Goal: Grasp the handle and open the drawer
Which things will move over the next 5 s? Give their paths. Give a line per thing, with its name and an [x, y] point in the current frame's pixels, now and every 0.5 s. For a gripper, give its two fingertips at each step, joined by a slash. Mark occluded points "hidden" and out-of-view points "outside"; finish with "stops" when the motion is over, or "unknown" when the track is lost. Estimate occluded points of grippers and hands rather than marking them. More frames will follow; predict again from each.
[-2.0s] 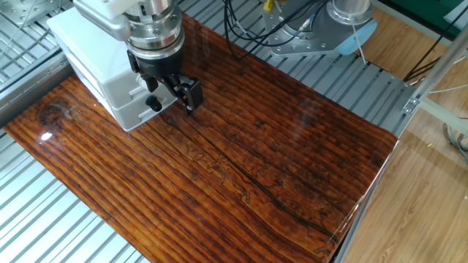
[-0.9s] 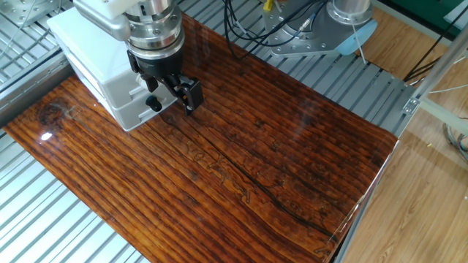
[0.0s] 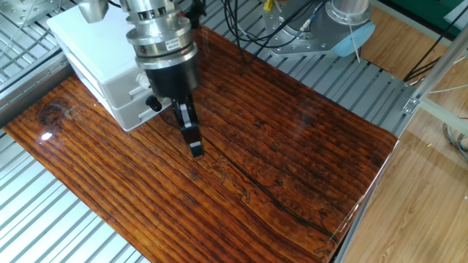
gripper: [194, 147]/[194, 146] [194, 170]/[193, 169] [161, 166]/[160, 166] [160, 122]/[159, 121] [156, 92]/[154, 91] [144, 88]/[143, 87] [139, 87]/[138, 87] [137, 92]/[135, 92] [146, 102]/[145, 101] [166, 98]/[165, 98] [171, 96]/[170, 95]

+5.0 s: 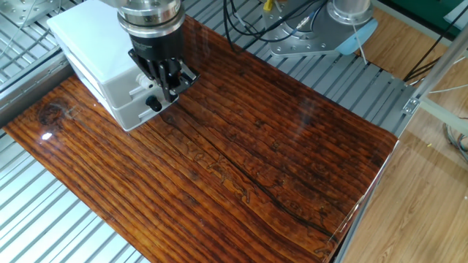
gripper: [172, 96]/[171, 96] [169, 96]/[168, 95] [173, 96]/[173, 96] [165, 100]/[165, 99] [164, 102]/[163, 101] [166, 86]/[157, 83] [161, 76]/[144, 74] [158, 74]/[137, 77] [154, 76]/[132, 80] [155, 78]/[134, 83] [156, 80]/[135, 86]

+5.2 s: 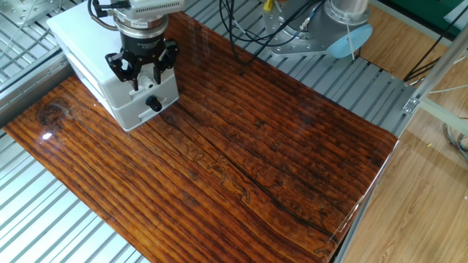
white drawer with white knob: [111, 53] [111, 53] [111, 54] [110, 54] [111, 54] [111, 55] [112, 55] [112, 56] [116, 57] [120, 57] [122, 60]
gripper: [156, 81]/[135, 87] [155, 81]/[135, 87] [153, 83]/[138, 87] [151, 85]/[141, 87] [152, 86]/[144, 88] [155, 86]/[147, 88] [156, 88]/[148, 89] [158, 89]/[150, 91] [159, 89]/[151, 91] [160, 92]/[153, 93] [160, 95]/[154, 96]

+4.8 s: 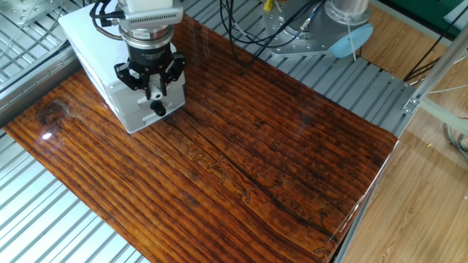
white drawer with white knob: [121, 59] [122, 61] [123, 62] [124, 64] [125, 65] [126, 67] [127, 70] [128, 72] [129, 74] [131, 78] [134, 82]
gripper: [160, 94]/[153, 95] [161, 97]/[155, 98] [163, 99]/[157, 100] [163, 99]/[157, 100] [164, 102]/[158, 103] [164, 105]/[159, 106] [166, 107]/[160, 108] [167, 110]/[161, 111] [168, 112]/[162, 114] [169, 114]/[163, 115] [171, 118]/[165, 119]

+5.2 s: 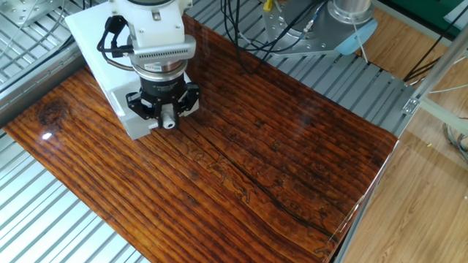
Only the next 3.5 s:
white drawer with white knob: [135, 84] [136, 84] [137, 85] [138, 86] [138, 88] [139, 90] stops
gripper: [172, 122]/[166, 123] [173, 124]/[167, 125] [172, 122]/[166, 123] [173, 123]/[168, 124] [174, 126]/[169, 127] [176, 129]/[169, 130] [181, 129]/[164, 132] [181, 131]/[162, 134]

